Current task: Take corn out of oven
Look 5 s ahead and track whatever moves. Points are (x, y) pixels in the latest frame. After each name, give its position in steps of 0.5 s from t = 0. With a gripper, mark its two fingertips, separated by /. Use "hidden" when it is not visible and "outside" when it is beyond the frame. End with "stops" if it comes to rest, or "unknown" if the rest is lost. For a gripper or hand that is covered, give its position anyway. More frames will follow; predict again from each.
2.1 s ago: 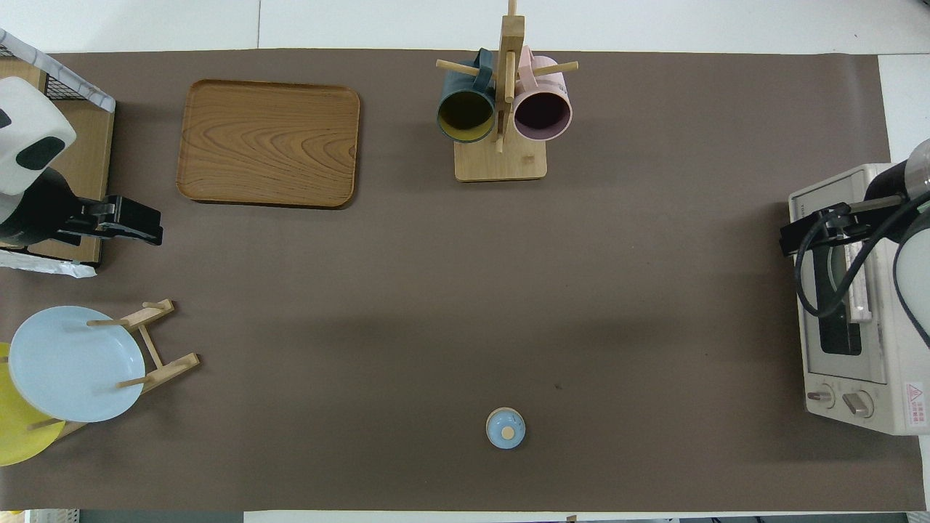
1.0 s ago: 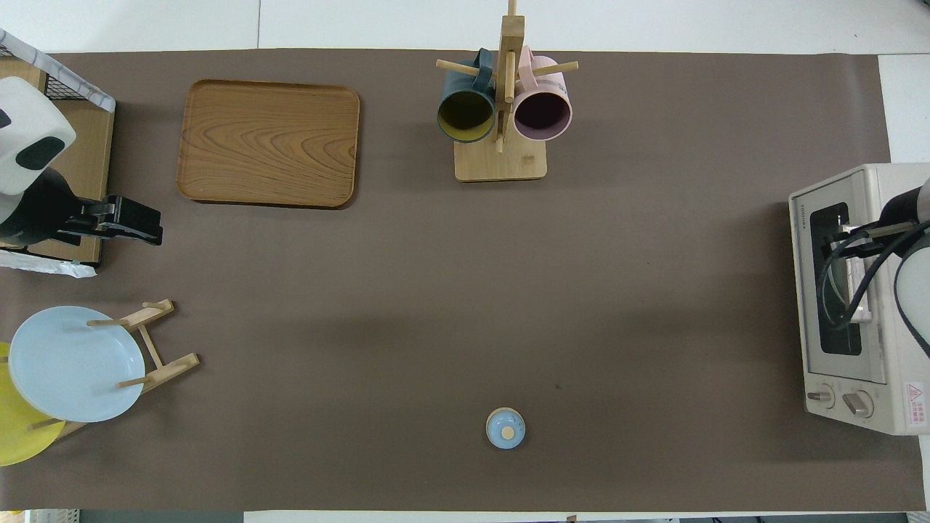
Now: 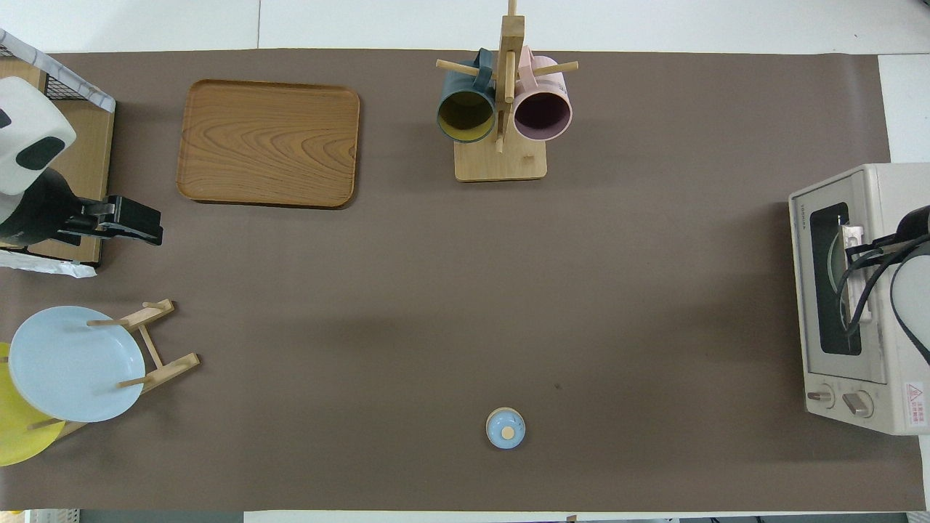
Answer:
toaster oven door: (834, 279) (831, 279) (819, 279) (785, 280) (763, 283) (754, 285) stops
robot's right gripper: (859, 258)/(859, 258) (856, 258)/(855, 258) (822, 259)/(821, 259) (761, 261)/(760, 261) (715, 261)/(715, 261) (697, 265)/(696, 265) (688, 257)/(688, 258) (772, 267)/(750, 269) (776, 276)/(753, 278) (784, 275)/(757, 278) (786, 278)/(760, 282)

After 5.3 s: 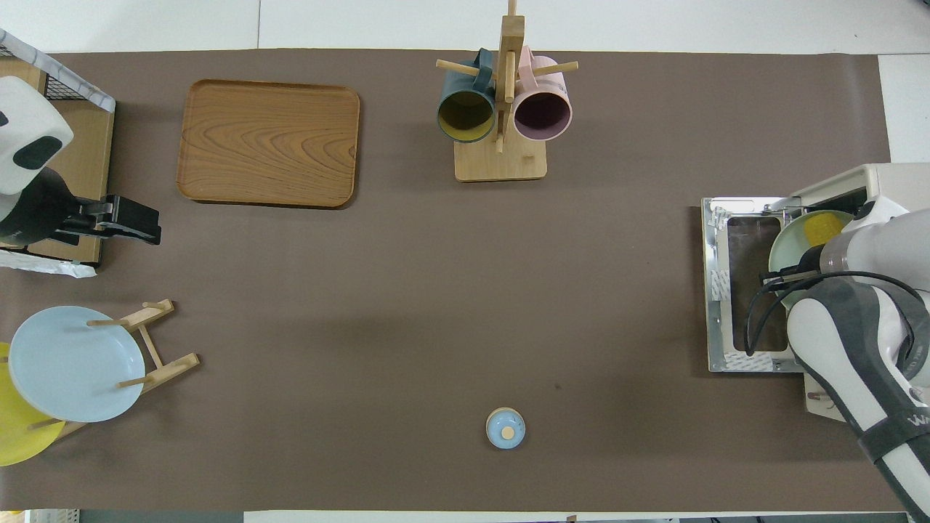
pale green plate: (822, 264) (822, 262) hidden hidden (511, 275) (494, 279) stops
yellow corn cob: (827, 263) (823, 264) hidden hidden (528, 274) (504, 278) hidden (500, 278) stops
robot's left gripper: (151, 233)/(73, 234) (151, 232)/(73, 234) (151, 232)/(73, 234) (150, 232)/(72, 234) (143, 231)/(66, 234) (143, 230)/(66, 232) (144, 227)/(66, 229) (222, 236)/(150, 240) (361, 253)/(297, 264) (492, 275)/(435, 289) (528, 278)/(479, 294)
robot's right gripper: (780, 281)/(764, 284) (769, 277)/(765, 278) (681, 268)/(679, 268) (544, 275)/(543, 275) (462, 282)/(460, 282) (447, 278)/(430, 276) (498, 263)/(487, 261) (623, 297)/(619, 297) (682, 300)/(681, 300) (702, 296)/(701, 295) (697, 297)/(697, 297)

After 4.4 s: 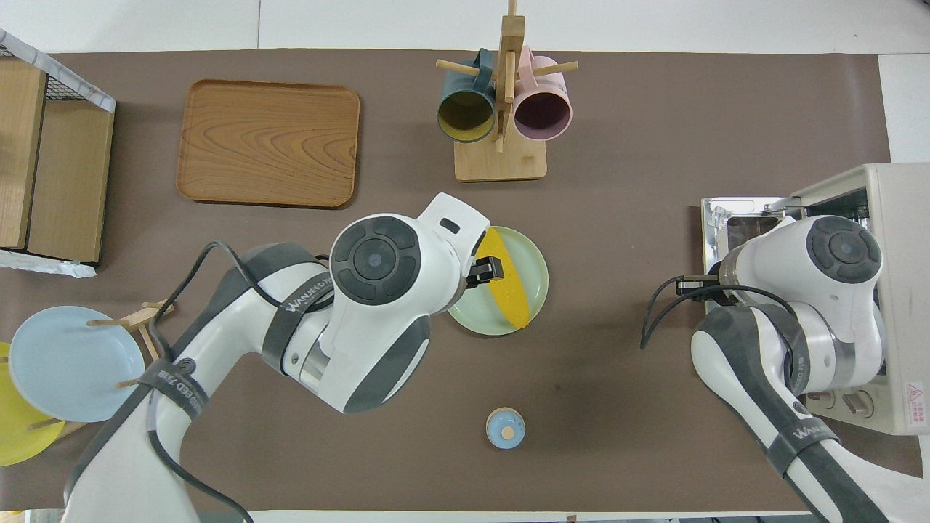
toaster oven door: (753, 285) (753, 285) (754, 284) (782, 282) (830, 279) stops
yellow corn cob: (500, 278) (500, 278) (500, 278) (500, 278) (498, 279) (420, 234) (327, 191) (269, 156) (256, 139) stops
robot's left gripper: (480, 273)/(422, 287) (528, 282)/(478, 297) (518, 255)/(469, 269) (514, 258)/(472, 269) (505, 253)/(477, 262) (432, 208)/(402, 217) (318, 158)/(287, 164) (268, 126)/(239, 128) (271, 124)/(243, 125) (274, 123)/(241, 125) (253, 107)/(198, 111)
robot's right gripper: (698, 295)/(697, 295) (695, 298)/(694, 298) (706, 295)/(705, 295) (766, 287)/(765, 287) (861, 272)/(858, 272) (865, 251)/(851, 253) (822, 247)/(779, 256) (844, 236)/(773, 252) (844, 230)/(771, 246) (848, 236)/(776, 251) (855, 237)/(781, 249)

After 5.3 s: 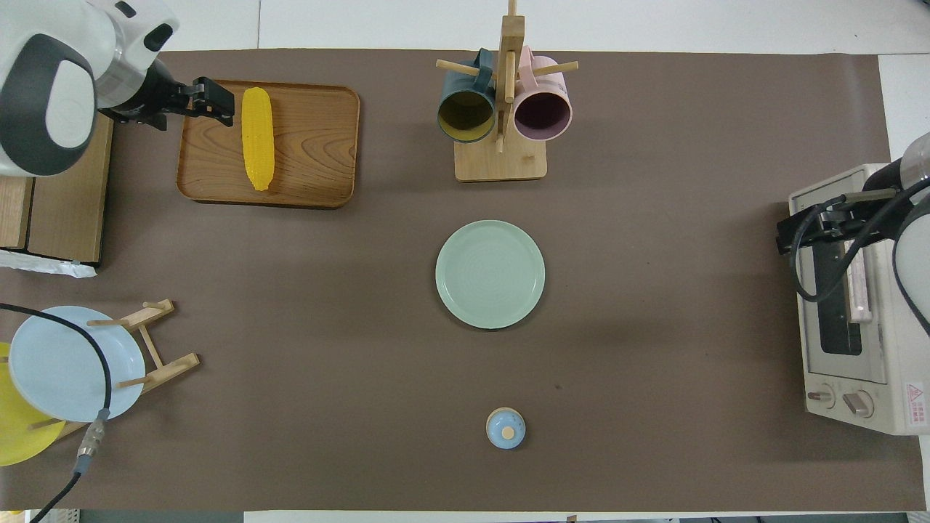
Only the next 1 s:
robot's left gripper: (215, 122)/(151, 126) (143, 187)/(63, 194) (143, 238)/(63, 246)

